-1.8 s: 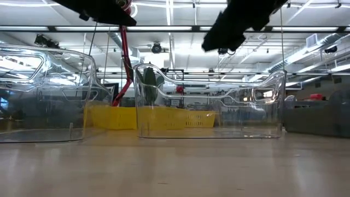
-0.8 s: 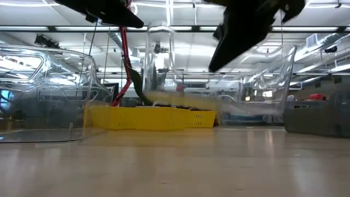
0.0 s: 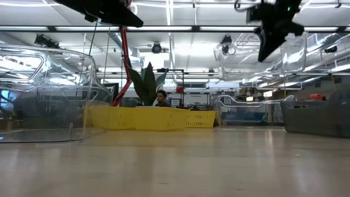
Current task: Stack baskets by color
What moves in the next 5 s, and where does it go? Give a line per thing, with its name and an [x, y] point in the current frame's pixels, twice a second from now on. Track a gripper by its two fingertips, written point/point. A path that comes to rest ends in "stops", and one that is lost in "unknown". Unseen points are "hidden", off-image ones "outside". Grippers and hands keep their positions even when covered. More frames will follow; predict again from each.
clear plastic bin: [260, 57] [255, 78] [252, 96] [253, 105] stops
yellow basket: [161, 119] [161, 119] [161, 119] [161, 119] [161, 119] [161, 119] [160, 119] [168, 103] [187, 91] [195, 104] [195, 117]
robot's left gripper: [140, 24]/[143, 24] [141, 26]/[143, 26] [141, 26]/[143, 26] [141, 26]/[143, 26] [143, 29]/[146, 29] [141, 5]/[144, 4] [130, 12]/[132, 11] [129, 15]/[131, 14] stops
robot's right gripper: [260, 62]/[260, 62] [252, 85]/[252, 85] [253, 94]/[252, 94] [251, 78]/[251, 78] [223, 69]/[222, 70] [185, 73]/[184, 72] [183, 110]/[175, 105] [177, 117]/[176, 116] [186, 95]/[186, 95] [192, 104]/[192, 104] [193, 106]/[193, 104]

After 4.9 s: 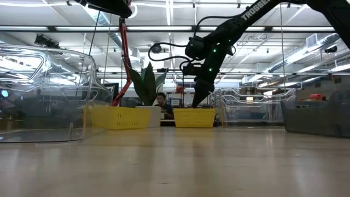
clear plastic bin: [49, 95] [49, 95] [49, 95] [59, 95] [112, 96] [176, 96] [176, 96] [199, 73] [241, 39] [253, 58] [253, 82]
robot's left gripper: [129, 15]/[131, 14] [129, 15]/[131, 14] [126, 18]/[128, 17] [94, 93]/[96, 92] [191, 97]/[193, 95] [187, 67]/[188, 67] [127, 77]/[127, 79] [101, 79]/[104, 82] [110, 77]/[113, 80] [115, 76]/[118, 78] [115, 76]/[118, 78]
robot's right gripper: [193, 106]/[193, 104] [177, 99]/[177, 100] [149, 91]/[149, 91] [193, 57]/[193, 57] [218, 28]/[218, 28] [245, 37]/[243, 38] [247, 86]/[228, 83] [228, 96]/[227, 95] [245, 36]/[245, 36] [254, 61]/[254, 61] [256, 81]/[256, 81]

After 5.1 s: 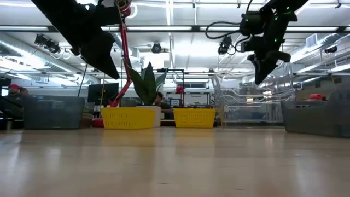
clear plastic bin: [253, 86] [255, 98] stops
dark gray bin: [56, 112] [56, 112] [56, 112] [56, 112] [56, 112] [56, 112] [54, 111] [77, 88] [148, 55] [208, 94] [217, 110]
robot's left gripper: [115, 76]/[118, 78] [115, 76]/[118, 78] [116, 75]/[119, 77] [117, 75]/[120, 77] [123, 86]/[129, 88] [84, 97]/[95, 103] [83, 117]/[91, 119] [89, 98]/[89, 98] [166, 40]/[166, 40] [225, 103]/[226, 104] [221, 69]/[225, 67]
robot's right gripper: [257, 84]/[256, 84] [258, 82]/[256, 82] [241, 93]/[242, 92] [237, 65]/[237, 65] [225, 51]/[225, 51] [229, 66]/[229, 66] [231, 68]/[231, 68] outside outside outside outside

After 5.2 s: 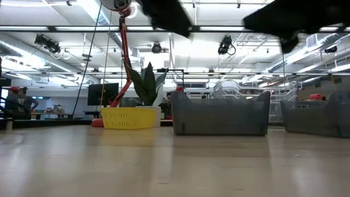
dark gray bin: [220, 114] [220, 114] [220, 114] [220, 104] [255, 99] [289, 93] [324, 88] [326, 99] [326, 104] stops
robot's left gripper: [189, 36]/[191, 29] [123, 52]/[124, 53] [112, 88]/[113, 91] [115, 87]/[116, 90] [120, 83]/[121, 86] [124, 72]/[128, 75] [121, 79]/[125, 82] [122, 79]/[126, 82] [128, 74]/[132, 77] [134, 71]/[138, 73] [133, 65]/[136, 65]
robot's right gripper: [243, 24]/[242, 26] [222, 82]/[220, 83] [224, 125]/[221, 125] [222, 113]/[222, 113] [264, 53]/[264, 53] [307, 69]/[308, 69] [308, 96]/[309, 96] [303, 101]/[310, 101] [269, 90]/[276, 92] [292, 120]/[293, 120] [242, 89]/[244, 89]

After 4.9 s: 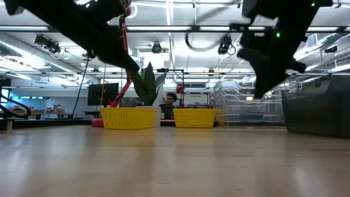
dark gray bin: hidden hidden hidden [72, 112] [117, 112] [191, 113] [226, 106] [234, 93] [242, 79] [292, 52] [320, 64]
robot's left gripper: [135, 68]/[139, 69] [34, 65]/[35, 63] outside [54, 124]/[54, 124] [207, 94]/[207, 93] [146, 61]/[146, 61] [93, 101]/[94, 102] [109, 104]/[109, 104] [112, 100]/[112, 100] stops
robot's right gripper: [257, 97]/[259, 98] [221, 91]/[224, 91] [230, 107]/[232, 105] [228, 89]/[230, 88] [257, 66]/[255, 66] [240, 49]/[236, 53] [215, 96]/[214, 98] [217, 107]/[217, 108] [243, 74]/[243, 74] [312, 48]/[313, 48] outside

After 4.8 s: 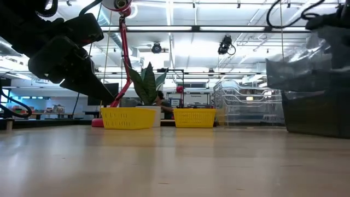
dark gray bin: [318, 65] [322, 62] [326, 64] [324, 56] [323, 60] [316, 41] [312, 59] [313, 36] [280, 38] [283, 30] [305, 23]
robot's left gripper: [112, 100]/[112, 100] [112, 100]/[112, 100] [113, 100]/[113, 100] [114, 99]/[114, 99] [114, 99]/[114, 99] [117, 96]/[117, 96] [118, 95]/[118, 95] [117, 95]/[117, 95] [120, 95]/[120, 95] [120, 95]/[120, 95] [123, 96]/[123, 96]
robot's right gripper: [339, 67]/[339, 68] [349, 67]/[349, 67] outside outside outside [337, 41]/[337, 41] [326, 57]/[326, 57] [331, 43]/[332, 43] [289, 16]/[289, 16] [277, 35]/[277, 35] [328, 17]/[328, 17]

